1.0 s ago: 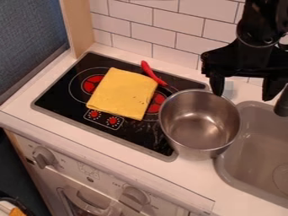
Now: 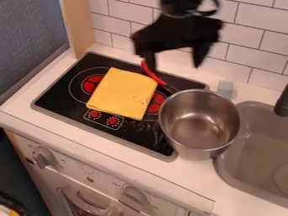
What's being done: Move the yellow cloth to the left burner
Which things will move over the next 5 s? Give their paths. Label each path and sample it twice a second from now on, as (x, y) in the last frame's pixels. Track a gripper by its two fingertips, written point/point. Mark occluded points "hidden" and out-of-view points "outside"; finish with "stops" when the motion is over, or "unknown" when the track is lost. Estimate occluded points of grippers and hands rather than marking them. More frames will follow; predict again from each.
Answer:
yellow cloth: (123, 94) (123, 94) (123, 94) (123, 94) (123, 93) (119, 90) (109, 82) (96, 76) (86, 72) (83, 75) (82, 75)
red-handled fork: (159, 79) (159, 79) (159, 79) (159, 79) (159, 79) (158, 80) (157, 83) (155, 85) stops
black robot gripper: (153, 72)/(197, 68) (131, 86)/(168, 79) (124, 96)/(157, 87) (116, 101)/(145, 92) (109, 105)/(136, 94) (104, 98)/(129, 87) (91, 87)/(115, 76) (77, 81)/(100, 70) (67, 78)/(90, 66) (61, 75)/(85, 63) (55, 58)/(82, 45)

